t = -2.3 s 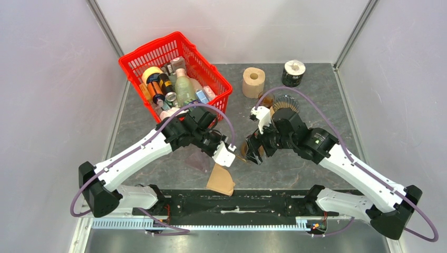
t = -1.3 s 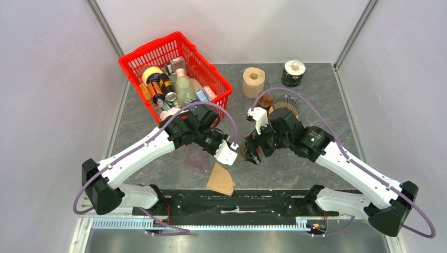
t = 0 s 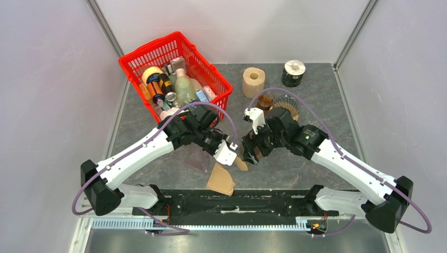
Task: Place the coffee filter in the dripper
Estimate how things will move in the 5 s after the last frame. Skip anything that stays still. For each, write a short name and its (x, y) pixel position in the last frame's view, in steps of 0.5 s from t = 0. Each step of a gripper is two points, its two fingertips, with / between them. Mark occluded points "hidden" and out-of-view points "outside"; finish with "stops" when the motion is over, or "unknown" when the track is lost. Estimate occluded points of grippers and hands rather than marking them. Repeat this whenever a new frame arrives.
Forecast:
brown paper coffee filter: (242, 160) (242, 159) (240, 159) (238, 159) (242, 155) stops

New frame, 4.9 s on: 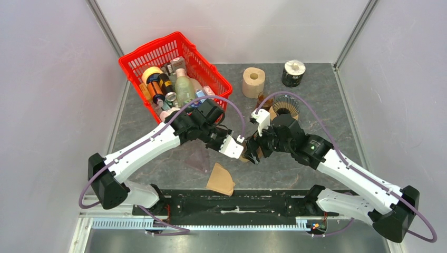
robot's right gripper: (243, 155)/(255, 141) (241, 156)/(252, 143) (240, 158)/(251, 145) (240, 161)/(250, 147) (244, 160)/(255, 146) (244, 158)/(256, 145) (243, 158)/(255, 145) (242, 158)/(254, 144) (243, 159)/(254, 145) (240, 155)/(252, 142) (238, 163)/(245, 151)

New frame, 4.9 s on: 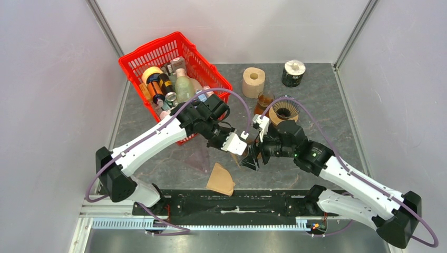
brown paper coffee filter: (238, 154) (239, 152) (240, 149) (248, 136) (259, 120) (257, 117) (255, 114) (254, 112) (257, 115) (257, 126) (257, 129)
robot's left gripper: (230, 150)/(230, 150) (232, 150)/(232, 150) (233, 151)/(233, 151) (242, 131)/(237, 151) (229, 102)/(243, 114) (243, 106)/(243, 113) (246, 111)/(244, 118) (251, 116)/(250, 118) (250, 118)/(250, 118) (248, 130)/(248, 130) (247, 132)/(247, 132)
robot's right gripper: (239, 163)/(246, 150) (242, 164)/(249, 148) (241, 161)/(247, 149) (248, 148)/(248, 148) (260, 124)/(260, 124) (257, 118)/(257, 118) (255, 117)/(255, 117) (253, 113)/(253, 113) (256, 116)/(261, 115) (276, 129)/(291, 127) (266, 143)/(281, 135)

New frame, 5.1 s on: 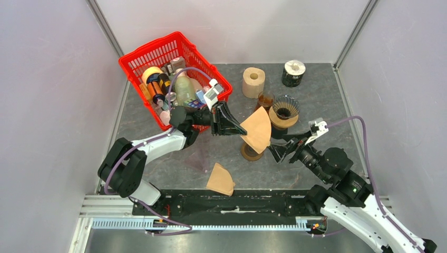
brown paper coffee filter: (257, 130) (258, 130) (258, 129) (258, 129) (258, 130) (257, 133) (256, 136) (259, 135) (266, 128) (273, 127) (274, 131)
robot's left gripper: (247, 132)/(247, 132) (248, 132)/(248, 132) (249, 132)/(249, 132) (248, 132)/(248, 132) (248, 132)/(248, 132) (248, 133)/(248, 133) (248, 136)/(248, 136) (247, 141)/(247, 141) (251, 132)/(244, 143) (245, 108)/(254, 116) (248, 112)/(259, 118)
robot's right gripper: (266, 143)/(280, 136) (273, 143)/(289, 136) (270, 141)/(287, 135) (271, 139)/(288, 134) (268, 139)/(284, 134) (253, 137)/(266, 130) (255, 137)/(264, 130) (255, 142)/(256, 140) (255, 142)/(255, 142) (282, 125)/(282, 125) (274, 136)/(274, 136)

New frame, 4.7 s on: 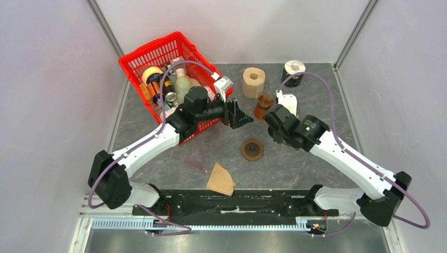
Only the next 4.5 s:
brown paper coffee filter: (277, 131) (270, 131) (266, 133) (264, 133) stops
robot's left gripper: (243, 112)/(253, 119) (253, 113)/(265, 118) (253, 111)/(267, 114) (249, 116)/(264, 119) (252, 120)/(265, 125) (251, 124)/(264, 130) (251, 124)/(263, 132) (249, 122)/(262, 128) (253, 118)/(266, 122) (249, 121)/(261, 125)
robot's right gripper: (281, 134)/(281, 134) (269, 135)/(269, 135) (264, 135)/(264, 135) stops

